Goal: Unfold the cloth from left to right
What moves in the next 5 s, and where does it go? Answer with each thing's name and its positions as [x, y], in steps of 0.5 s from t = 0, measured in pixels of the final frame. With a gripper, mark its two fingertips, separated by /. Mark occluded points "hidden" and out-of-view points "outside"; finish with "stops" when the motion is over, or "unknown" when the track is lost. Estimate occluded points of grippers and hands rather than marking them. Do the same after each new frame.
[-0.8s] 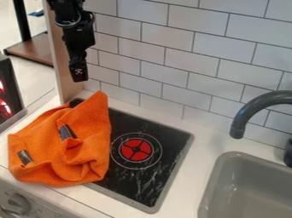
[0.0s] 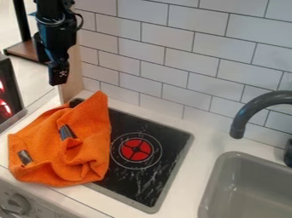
orange cloth: [65, 144] [65, 144] [65, 144] [65, 144] [65, 144] [65, 144] [63, 143] [62, 143] [63, 142] [71, 139] [86, 137]
black robot gripper: [44, 62]/[58, 84] [51, 84]/[73, 102] [40, 112]/[68, 125] [41, 122]/[71, 133] [44, 130]/[74, 138] [49, 133]/[78, 141] [58, 135]/[74, 142] [64, 132]/[74, 137] [86, 120]/[93, 124] [120, 116]/[127, 121] [154, 124]/[160, 129]

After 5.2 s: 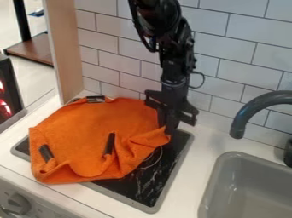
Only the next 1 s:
black robot gripper: [163, 131]/[170, 135] [160, 126]/[175, 133] [157, 122]/[181, 132]

